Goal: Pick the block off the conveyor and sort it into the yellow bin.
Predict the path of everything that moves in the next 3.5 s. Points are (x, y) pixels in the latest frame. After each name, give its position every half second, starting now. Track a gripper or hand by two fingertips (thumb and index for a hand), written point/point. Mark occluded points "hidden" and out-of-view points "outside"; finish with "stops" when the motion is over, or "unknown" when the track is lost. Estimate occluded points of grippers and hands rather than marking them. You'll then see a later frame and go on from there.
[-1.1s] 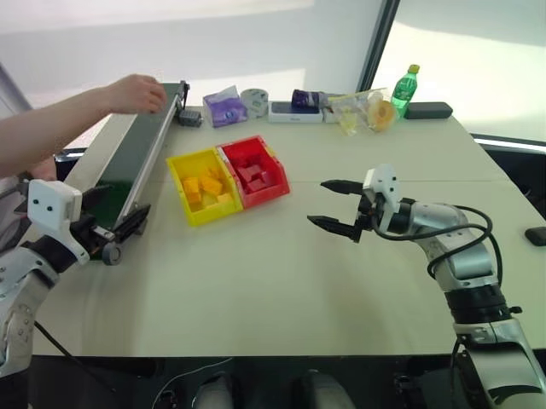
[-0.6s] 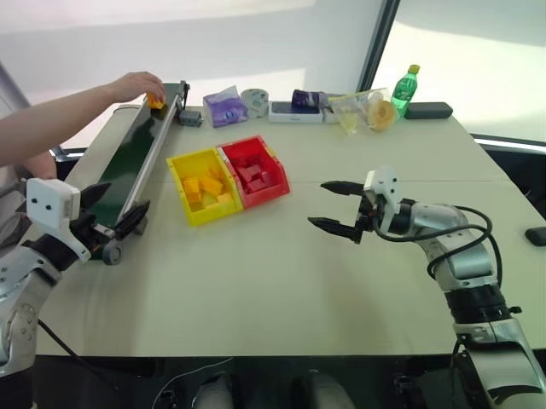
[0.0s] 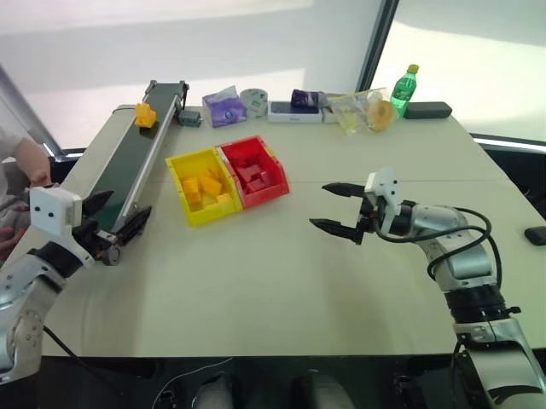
yellow block: (145, 115) (136, 134) (125, 154) (114, 174) (101, 190) (87, 204) (106, 194) (189, 163)
small red block: hidden hidden hidden (446, 159) (445, 157) (444, 153) (446, 147) (442, 157)
shiny metal cylinder: hidden hidden hidden (464, 127) (484, 153) (494, 172) (499, 184) (497, 183)
shiny metal cylinder: hidden hidden hidden (544, 124) (515, 120) (492, 119) (478, 119) (473, 124)
smartphone: (36, 196) (32, 196) (28, 198) (25, 199) hidden hidden hidden (20, 204)
left gripper: (114, 191)/(153, 206) (101, 203)/(131, 213) (85, 216)/(103, 222) (68, 228)/(76, 230) (72, 217)/(87, 217) (71, 211)/(98, 207) (96, 187)/(130, 182) (177, 157)/(205, 156)
person's right-side hand on the left: (34, 187)/(49, 185) (30, 185)/(46, 190) (26, 184)/(43, 195) (22, 183)/(39, 201) (22, 184)/(39, 201) (21, 185)/(38, 202) outside (16, 187)/(36, 204)
person's left-side hand on the left: (14, 230)/(25, 231) (17, 228)/(21, 236) (22, 228)/(20, 237) (26, 227)/(19, 238) (20, 227)/(18, 238) (11, 229)/(15, 241) (18, 225)/(23, 233) (25, 227)/(24, 236)
person's left-side hand on the right: outside outside outside (478, 127)/(449, 142) (476, 142)/(452, 152) (456, 145)/(441, 153) (449, 142)/(436, 153) (449, 152)/(433, 162)
person's right-side hand on the right: outside outside outside (544, 114)/(537, 113) (524, 108)/(503, 114) (504, 114)/(480, 115) (492, 119)/(466, 120) (486, 126)/(460, 126)

